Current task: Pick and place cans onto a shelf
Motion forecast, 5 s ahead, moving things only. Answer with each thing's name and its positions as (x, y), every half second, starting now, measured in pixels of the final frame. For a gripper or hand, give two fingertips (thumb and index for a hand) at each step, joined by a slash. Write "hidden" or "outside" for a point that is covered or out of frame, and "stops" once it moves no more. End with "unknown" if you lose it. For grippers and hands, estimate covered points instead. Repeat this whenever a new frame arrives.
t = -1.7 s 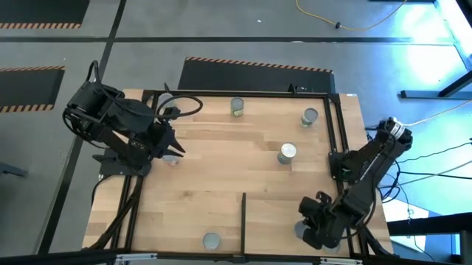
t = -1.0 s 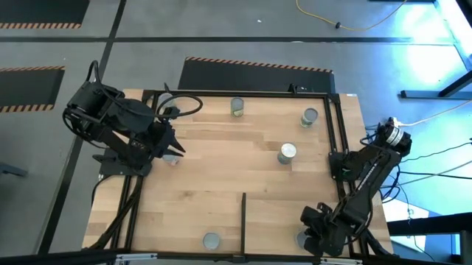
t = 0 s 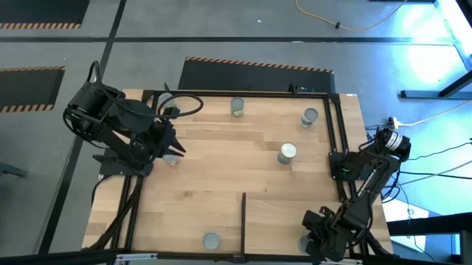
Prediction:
robot's left gripper: (185, 153)/(184, 156) (185, 153)/(184, 156) (186, 152)/(184, 155) (186, 152)/(184, 155) (186, 152)/(185, 155) (186, 152)/(185, 155) (186, 152)/(185, 155) (186, 151)/(185, 154) (187, 154)/(186, 156) (181, 181)/(181, 184) (184, 198)/(183, 199)
robot's right gripper: (309, 236)/(309, 235) (310, 236)/(310, 235) (313, 236)/(313, 234) (310, 237)/(311, 235) (312, 239)/(312, 237) (311, 239)/(312, 237) (310, 238)/(311, 236) (311, 240)/(313, 236) (309, 221)/(310, 217) (302, 200)/(303, 196) (302, 201)/(303, 196)

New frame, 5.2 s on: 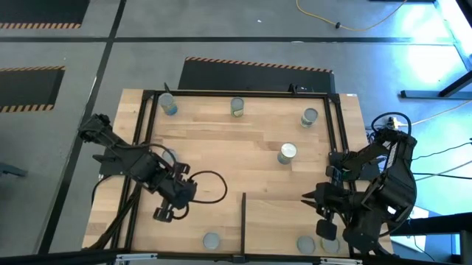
can with orange patterned label: (212, 241) (212, 241) (212, 241) (212, 241) (212, 241) (212, 241) (210, 237) (211, 220) (221, 191) (245, 180) (268, 176)
robot's left gripper: (184, 199)/(183, 199) (191, 198)/(191, 202) (208, 217)/(206, 220) (217, 233)/(216, 235) (217, 232)/(215, 235) (214, 230)/(212, 233) (213, 230)/(213, 230) (203, 222)/(203, 222) (219, 185)/(219, 186) (253, 166)/(253, 166) (267, 177)/(267, 177)

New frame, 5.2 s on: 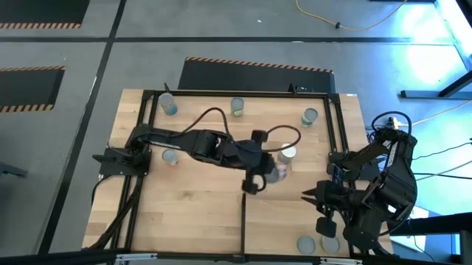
can with orange patterned label: (275, 173) (281, 137) (280, 135) (278, 132) (277, 133) hidden hidden (249, 184) (245, 173) (240, 166) (236, 161)
passer-by's hand: outside (25, 168)/(31, 171) (69, 82)/(74, 88) outside outside outside outside outside outside outside outside
robot's left gripper: (276, 164)/(276, 164) (277, 133)/(277, 133) (277, 131)/(277, 132) (275, 129)/(275, 130) (274, 129)/(274, 129) (277, 137)/(277, 137) (284, 152)/(284, 152) (280, 154)/(280, 154) (245, 157)/(245, 157) (218, 153)/(218, 153) (219, 171)/(219, 171)
robot's right gripper: (302, 198)/(303, 193) (293, 177)/(294, 173) (285, 154)/(287, 151) (283, 143)/(286, 140) (281, 139)/(284, 135) (281, 142)/(283, 139) (280, 144)/(282, 140) (280, 155)/(282, 152) (279, 169)/(280, 166) (267, 167)/(268, 162) (266, 161)/(268, 157)

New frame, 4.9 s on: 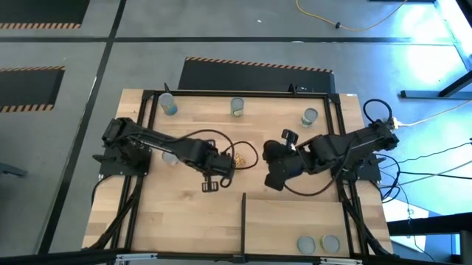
robot's left gripper: (215, 168)/(215, 168) (219, 174)/(219, 174) (226, 161)/(226, 161) (222, 160)/(222, 160) (225, 159)/(225, 159) (226, 160)/(226, 160) (226, 162)/(226, 162) (226, 158)/(226, 158) (228, 157)/(228, 157) (228, 158)/(228, 158) (227, 153)/(227, 153)
robot's right gripper: (266, 161)/(267, 156) (259, 167)/(260, 163) (250, 154)/(250, 152) (246, 141)/(246, 140) (243, 143)/(243, 142) (243, 143)/(243, 142) (241, 148)/(241, 147) (239, 149)/(239, 148) (237, 151)/(237, 150) stops

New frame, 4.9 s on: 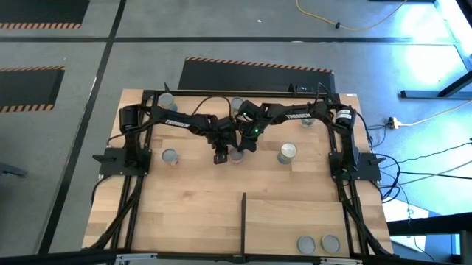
can with orange patterned label: (236, 155) (236, 155) (236, 155) (236, 155) (236, 155) (237, 154) (243, 153) (256, 169) (284, 202) (288, 229) (285, 241)
robot's left gripper: (228, 154)/(228, 154) (216, 147)/(216, 147) (213, 137)/(213, 137) stops
robot's right gripper: (237, 153)/(237, 153) (235, 147)/(235, 147) (240, 143)/(240, 140) (236, 145)/(236, 141) (237, 151)/(237, 147) (234, 147)/(234, 147) (242, 145)/(242, 145) (256, 160)/(256, 160) (287, 193)/(287, 193) (291, 227)/(291, 227) (285, 232)/(285, 232)

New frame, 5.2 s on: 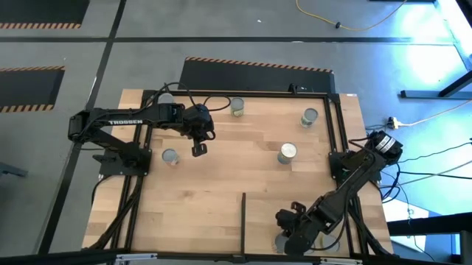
robot's left gripper: (210, 139)/(210, 139) (210, 140)/(210, 140) (210, 142)/(210, 142) (210, 144)/(210, 144) (210, 144)/(210, 144) (210, 144)/(210, 144) (210, 155)/(210, 155) (195, 163)/(195, 163) (178, 156)/(178, 158) (173, 153)/(175, 155) (173, 157)/(175, 159)
robot's right gripper: (283, 235)/(283, 235) (284, 235)/(284, 235) (283, 235)/(283, 233) (284, 236)/(284, 234) (284, 236)/(284, 234) (282, 235)/(283, 232) (281, 237)/(282, 232) (283, 231)/(283, 226) (282, 212)/(283, 207) (283, 207)/(284, 202) (284, 205)/(285, 200)

